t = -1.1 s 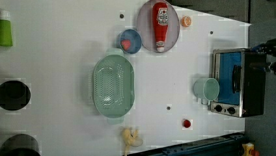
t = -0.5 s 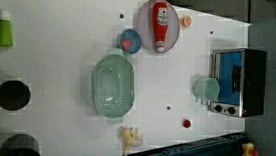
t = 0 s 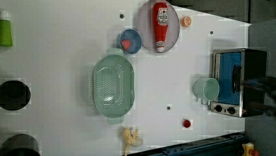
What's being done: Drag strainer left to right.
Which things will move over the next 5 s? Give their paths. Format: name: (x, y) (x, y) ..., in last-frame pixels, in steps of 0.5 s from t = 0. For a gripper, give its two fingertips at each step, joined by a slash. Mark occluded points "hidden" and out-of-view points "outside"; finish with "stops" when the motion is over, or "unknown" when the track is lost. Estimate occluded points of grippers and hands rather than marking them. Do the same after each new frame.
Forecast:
green oval strainer: (113, 86) (113, 86) (113, 86) (114, 86) (116, 84) (123, 82) (131, 83) (140, 83) (155, 83) (172, 82) (183, 82)
black robot gripper: (241, 83)/(250, 105) (146, 88)/(160, 108) (115, 82)/(123, 106) (110, 82)/(115, 103) (112, 81)/(116, 100) (121, 77)/(123, 96) (133, 75)/(134, 94) (144, 73)/(144, 92) (158, 73)/(158, 91) (174, 73)/(174, 90) (185, 74)/(186, 91)

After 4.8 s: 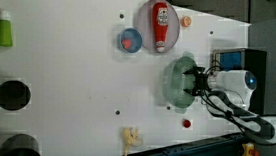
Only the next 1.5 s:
green oval strainer: (182, 82) (185, 82) (187, 82) (188, 82)
black robot gripper: (183, 73)/(183, 90) (188, 76)/(191, 93) (193, 78)/(199, 95) (195, 80)/(203, 97)

